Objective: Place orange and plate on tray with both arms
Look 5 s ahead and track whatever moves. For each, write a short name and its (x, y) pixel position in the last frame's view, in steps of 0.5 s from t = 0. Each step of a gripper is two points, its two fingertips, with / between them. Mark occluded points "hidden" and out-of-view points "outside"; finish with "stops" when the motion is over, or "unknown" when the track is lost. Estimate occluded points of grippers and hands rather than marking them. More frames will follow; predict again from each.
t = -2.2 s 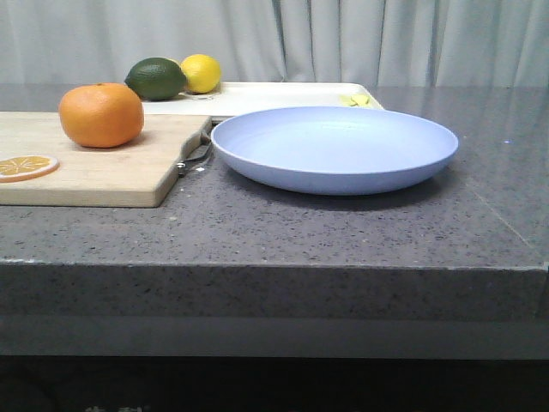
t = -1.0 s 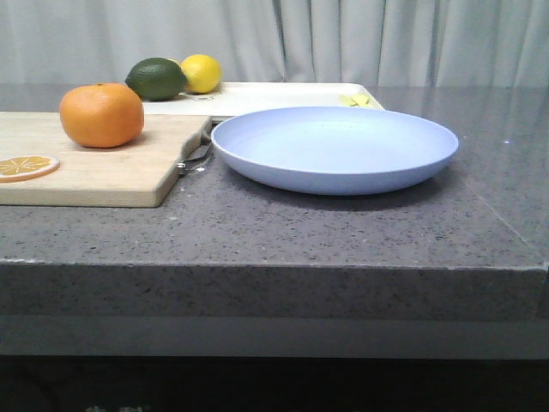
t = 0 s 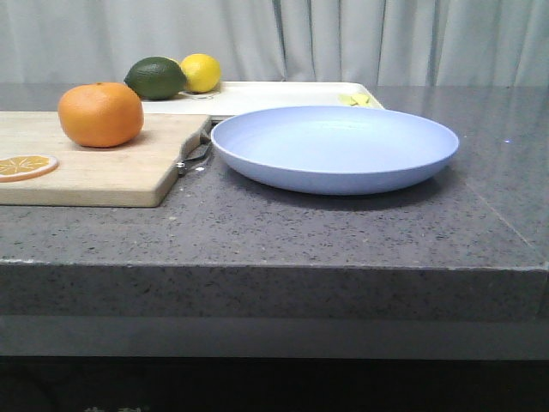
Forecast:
orange: (101, 115) (101, 115) (101, 115) (101, 115) (101, 115) (101, 115) (102, 115) (133, 95) (211, 42) (321, 114) (323, 126)
robot's left gripper: outside outside outside outside outside (140, 117)/(201, 116) (150, 183)/(209, 188) (152, 186)/(199, 190) (269, 114)/(318, 117) (370, 176)/(424, 186) (363, 178)/(434, 192)

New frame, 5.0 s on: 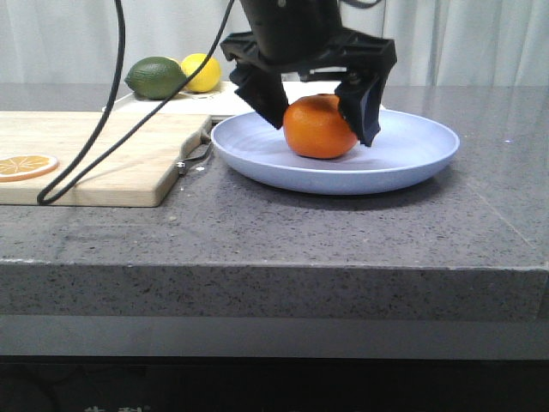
orange: (323, 126) (323, 126) (323, 126) (323, 126) (323, 126) (323, 126) (323, 126) (323, 126) (323, 126) (303, 114) (257, 84)
light blue plate: (335, 150) (335, 150) (335, 150) (335, 150) (335, 150) (335, 150) (335, 150) (335, 150) (335, 150) (325, 133) (302, 91)
robot's left gripper: (363, 177)/(435, 191) (389, 91)/(418, 92) (393, 103)/(394, 103) (308, 43)/(308, 43) (28, 47)/(28, 47) outside stops
robot's right gripper: outside outside outside outside outside outside outside (479, 43)/outside (403, 117)/(464, 125) (426, 133)/(437, 135) (400, 61)/(406, 63)

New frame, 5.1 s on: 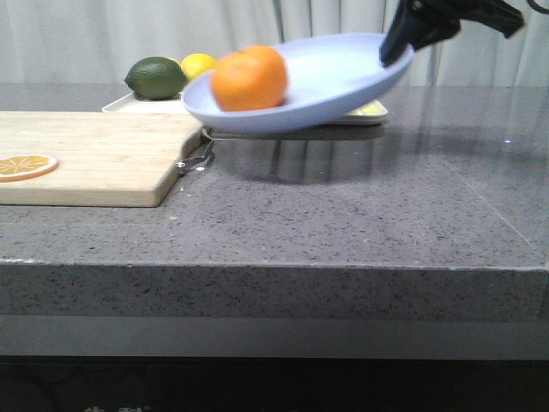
orange: (249, 79) (195, 51) (214, 78) (215, 82) stops
light blue plate: (298, 83) (245, 53) (256, 80) (257, 86) (258, 92) stops
robot's right gripper: (389, 46)/(394, 48) (321, 37)/(325, 39) (327, 72)/(330, 74) (324, 80)/(334, 86) (369, 24)/(381, 28) outside outside outside stops

